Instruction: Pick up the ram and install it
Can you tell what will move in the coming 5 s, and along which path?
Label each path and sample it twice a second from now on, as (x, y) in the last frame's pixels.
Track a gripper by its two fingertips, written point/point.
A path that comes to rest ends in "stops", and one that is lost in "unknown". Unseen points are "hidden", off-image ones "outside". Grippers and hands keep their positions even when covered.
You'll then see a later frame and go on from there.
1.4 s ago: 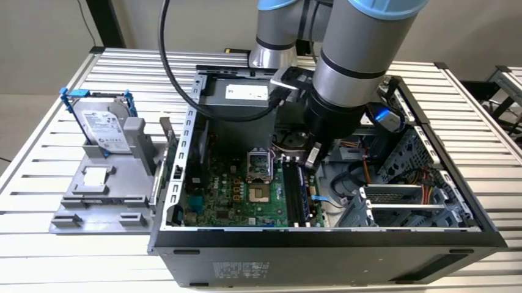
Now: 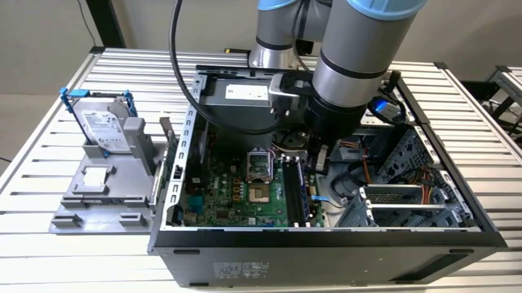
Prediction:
gripper: (310, 170)/(310, 170) (310, 170)/(310, 170) (310, 170)/(310, 170) (310, 171)/(310, 171) (308, 174)/(308, 174) (306, 176)/(306, 176) (305, 178)/(305, 178) (305, 179)/(305, 179) (306, 181)/(306, 181) (306, 184)/(306, 184) (305, 186)/(305, 186)

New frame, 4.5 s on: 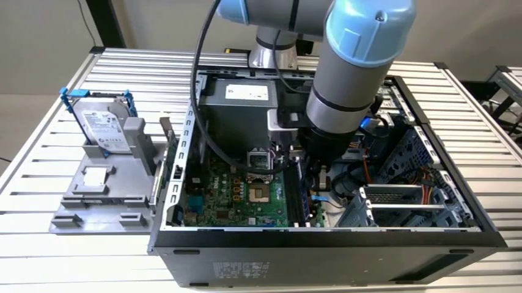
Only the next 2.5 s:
gripper: (306, 184)/(306, 184) (305, 186)/(305, 186) (307, 180)/(307, 180) (310, 173)/(310, 173) (313, 166)/(313, 166) (315, 161)/(315, 161)

